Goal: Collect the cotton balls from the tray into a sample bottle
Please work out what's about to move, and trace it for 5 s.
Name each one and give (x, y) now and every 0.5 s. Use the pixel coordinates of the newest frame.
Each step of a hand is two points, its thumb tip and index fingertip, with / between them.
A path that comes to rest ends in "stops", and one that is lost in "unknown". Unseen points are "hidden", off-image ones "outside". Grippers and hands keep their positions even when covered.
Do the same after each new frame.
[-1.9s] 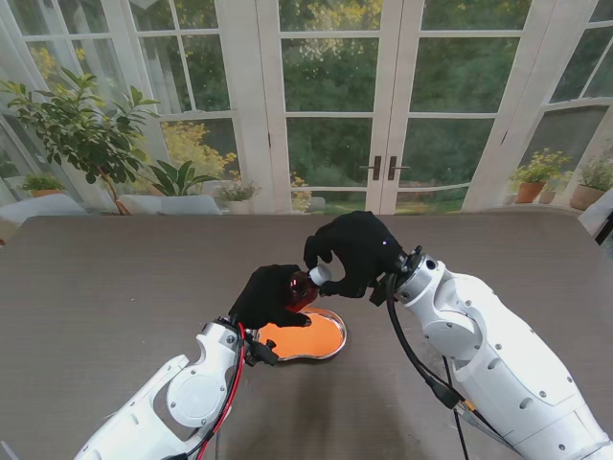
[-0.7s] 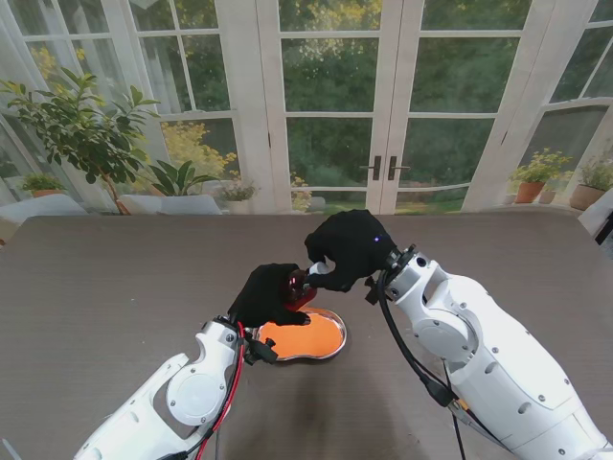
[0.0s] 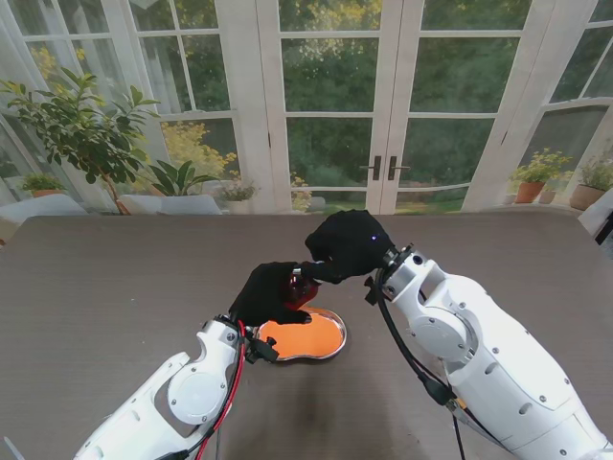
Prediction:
right black-gloved robot hand: (296, 271)/(319, 262) (295, 263)/(321, 262) (314, 280)/(313, 245) (318, 281)/(317, 255) (317, 282)/(315, 258) (324, 286)/(315, 261) (329, 288)/(314, 264) (321, 288)/(311, 267) (315, 284)/(314, 265) (305, 274)/(319, 261) (313, 276)/(314, 255)

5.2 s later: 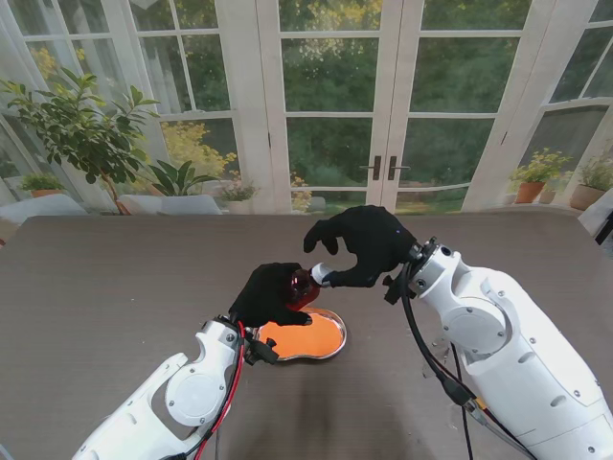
right black-gloved robot hand: (324, 282)/(307, 250) (325, 285)/(311, 258) (324, 286)/(314, 263) (316, 282)/(317, 260) (307, 271)/(323, 260) (314, 260)/(321, 243) (326, 269)/(315, 244) (330, 280)/(315, 256) (325, 281)/(319, 261) (320, 283)/(318, 262) (319, 288)/(312, 264)

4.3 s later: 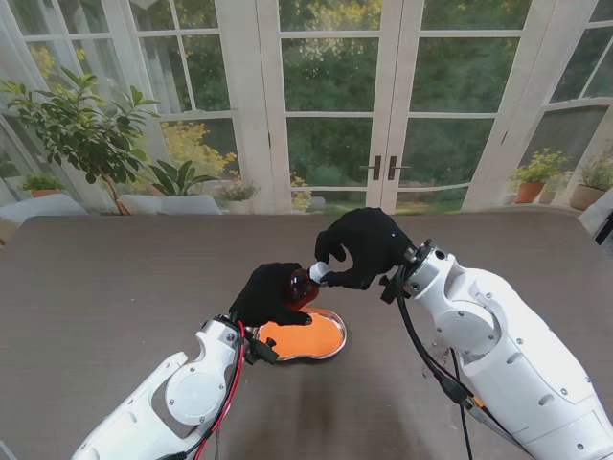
red translucent bottle with white cap: (301, 288) (302, 288) (304, 287) (305, 287) (304, 287) (302, 286) (300, 285) (299, 284) (301, 284) (321, 284) (345, 284)
left black-gloved robot hand: (309, 320)/(300, 266) (311, 319)/(301, 265) (312, 318)/(303, 264) (313, 317)/(304, 264) (313, 317)/(303, 263) (312, 316)/(303, 261) (313, 319)/(304, 255) (314, 325)/(304, 248) (307, 326)/(300, 241) (289, 327)/(287, 256) (270, 328)/(274, 274)
right black-gloved robot hand: (321, 281)/(321, 262) (320, 286)/(315, 263) (319, 291)/(308, 264) (316, 293)/(304, 266) (311, 290)/(303, 266) (308, 289)/(302, 266) (308, 288)/(303, 266) (309, 285)/(307, 266) (313, 285)/(311, 266) (330, 282)/(327, 265) (349, 280)/(344, 262)

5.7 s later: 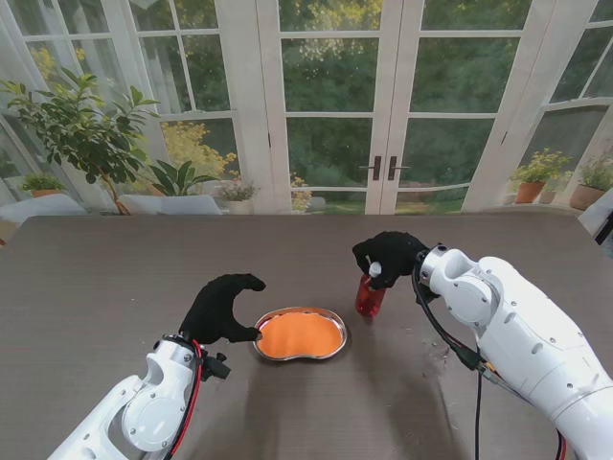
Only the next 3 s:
right black-gloved robot hand: (371, 286)/(364, 270) (374, 287)/(368, 273) (377, 287)/(372, 273) (378, 287)/(373, 273) (374, 273)/(370, 255) (371, 259)/(367, 237) (367, 246)/(365, 220)

